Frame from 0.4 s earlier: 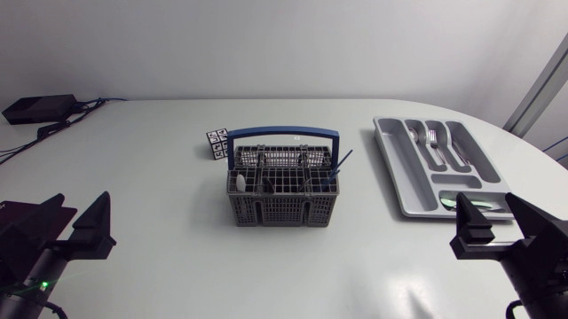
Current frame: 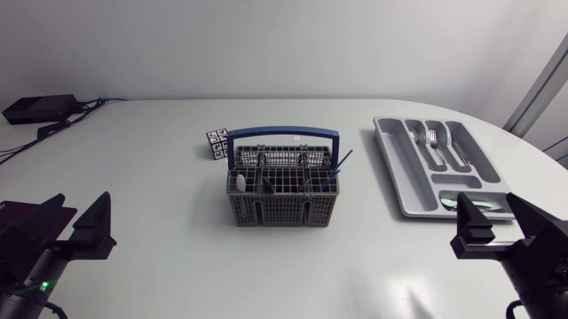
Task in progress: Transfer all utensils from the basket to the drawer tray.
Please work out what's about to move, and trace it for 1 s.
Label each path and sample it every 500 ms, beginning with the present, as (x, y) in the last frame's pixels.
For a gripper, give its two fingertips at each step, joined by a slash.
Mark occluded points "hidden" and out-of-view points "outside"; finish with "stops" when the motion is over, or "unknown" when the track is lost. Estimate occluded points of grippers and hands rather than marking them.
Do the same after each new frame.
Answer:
robot's left gripper: (63, 194)/(112, 193) (62, 173)/(112, 171) (130, 164)/(172, 180)
robot's right gripper: (456, 195)/(507, 197) (457, 183)/(510, 183) (411, 173)/(458, 168)

